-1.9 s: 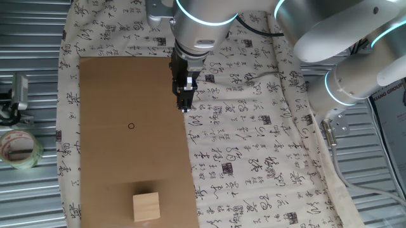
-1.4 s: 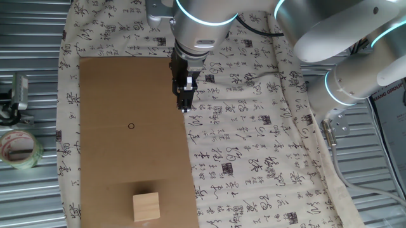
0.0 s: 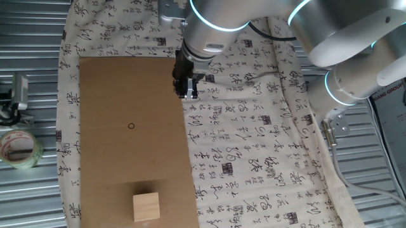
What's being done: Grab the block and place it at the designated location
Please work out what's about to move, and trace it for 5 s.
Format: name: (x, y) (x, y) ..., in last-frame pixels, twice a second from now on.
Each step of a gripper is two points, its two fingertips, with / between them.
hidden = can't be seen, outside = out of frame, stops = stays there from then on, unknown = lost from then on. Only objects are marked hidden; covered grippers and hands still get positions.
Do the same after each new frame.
gripper: (177, 92)/(177, 90) (177, 93)/(177, 93) (174, 100)/(174, 100) (172, 105)/(172, 105) (169, 111)/(169, 111) (166, 115)/(166, 115) (165, 121)/(165, 120) (160, 133)/(160, 126) (154, 142)/(154, 134) (149, 149)/(149, 141) (150, 153)/(150, 138)

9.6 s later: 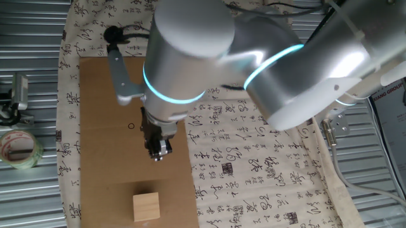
gripper: (152, 152)/(148, 138) (152, 152)/(149, 137) (153, 152)/(148, 138) (153, 152)/(148, 138) (153, 152)/(148, 138) (153, 152)/(148, 138) (153, 153)/(148, 139) (149, 165)/(145, 151) (148, 172)/(145, 157) (148, 173)/(145, 158) (146, 183)/(145, 167)

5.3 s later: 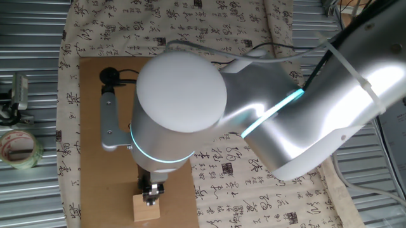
gripper: (148, 189)/(146, 166) (148, 200)/(146, 167) (150, 209)/(148, 167) (150, 214)/(149, 173) (150, 218)/(150, 177) (150, 218)/(150, 184) (151, 222)/(151, 181) stops

